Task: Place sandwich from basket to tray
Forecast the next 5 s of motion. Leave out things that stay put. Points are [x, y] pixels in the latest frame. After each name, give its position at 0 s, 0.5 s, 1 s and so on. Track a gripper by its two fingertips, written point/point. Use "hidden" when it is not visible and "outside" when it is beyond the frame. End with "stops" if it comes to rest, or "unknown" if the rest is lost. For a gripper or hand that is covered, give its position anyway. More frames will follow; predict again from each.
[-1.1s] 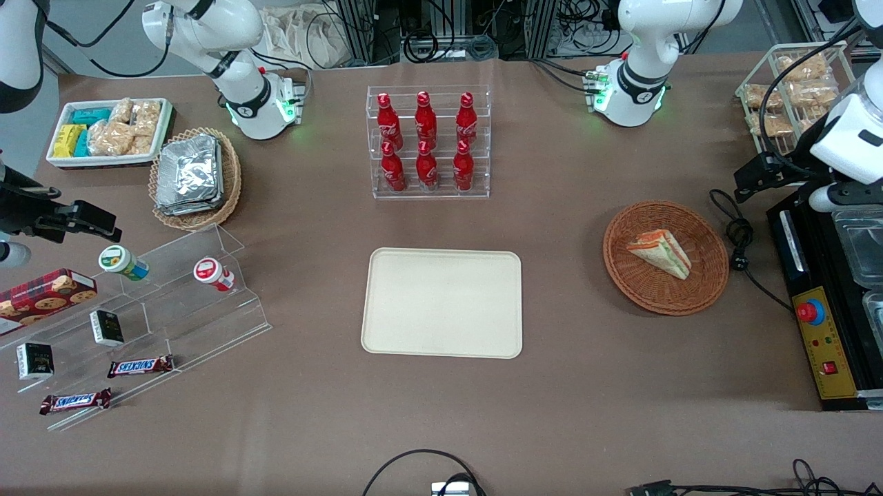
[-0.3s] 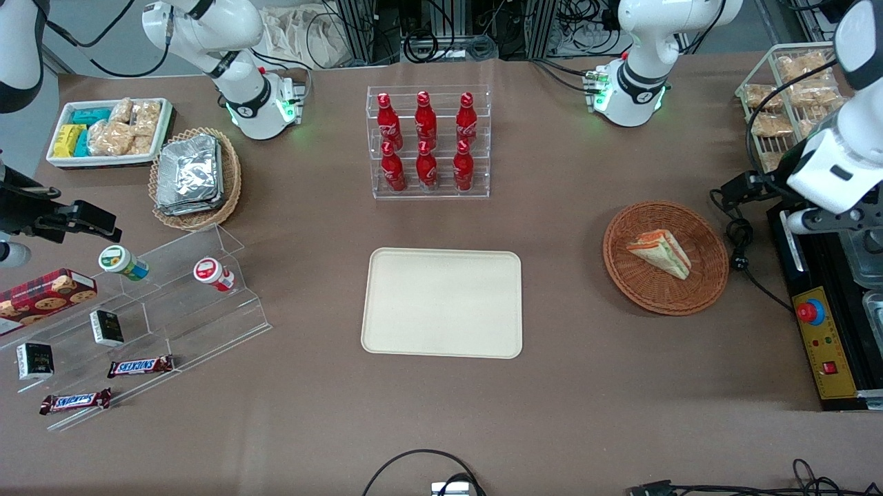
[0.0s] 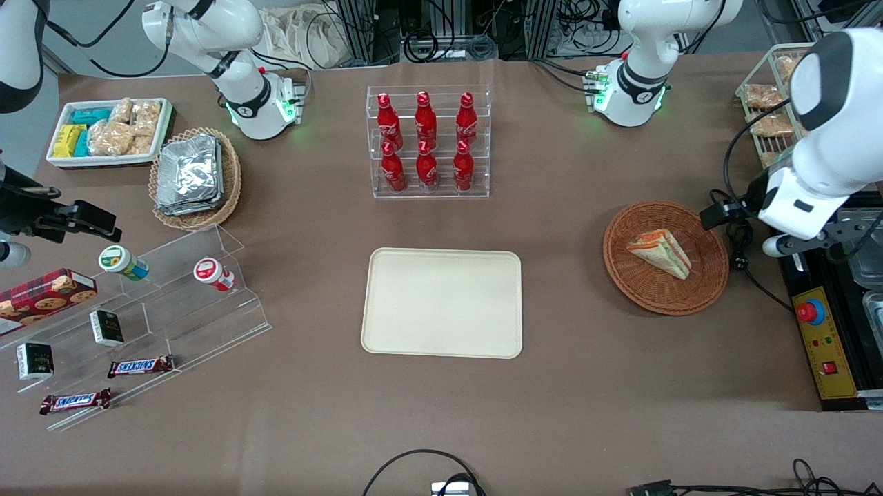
wrapped triangular sandwich: [661, 254] [661, 254] [661, 254] [661, 254] [661, 254] [661, 254] [661, 254] [662, 256] [675, 250] [661, 254] [610, 257]
gripper: [706, 225]/[753, 213] [680, 235]/[716, 213] [667, 246]/[693, 221] [657, 247]/[679, 223] [652, 254]/[673, 229] [648, 257]/[666, 235] [651, 252]/[658, 244] [653, 251]/[658, 246] [668, 238]/[674, 235] [660, 239]/[667, 238] [606, 237]/[614, 238]

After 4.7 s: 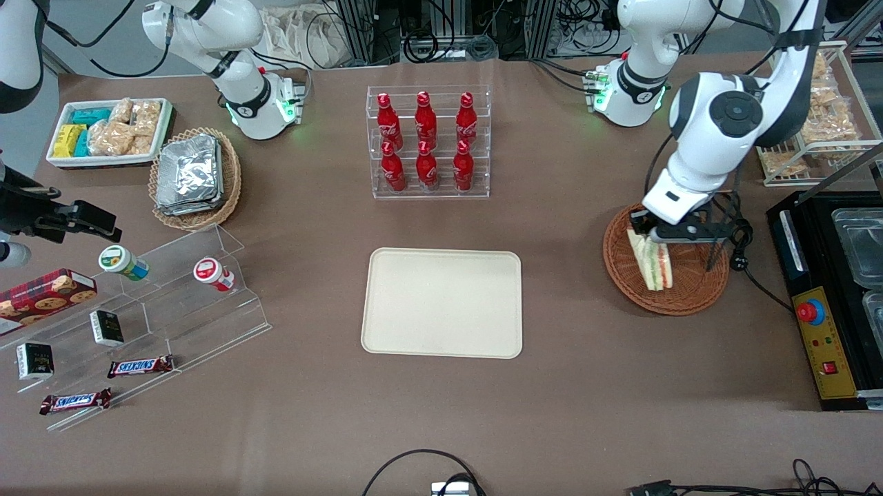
wrapped triangular sandwich: [650, 258] [590, 256] [549, 266] [508, 284] [494, 290] [488, 290] stops
gripper: [645, 239]/[652, 239] [585, 234]/[597, 237] [549, 243]/[556, 245] [503, 262]/[509, 263] [491, 269]/[497, 271] [487, 270]/[493, 271] [480, 269]/[500, 273] [470, 275]/[504, 279] [479, 292]/[517, 291] [527, 312]/[570, 301] [589, 315]/[633, 297]

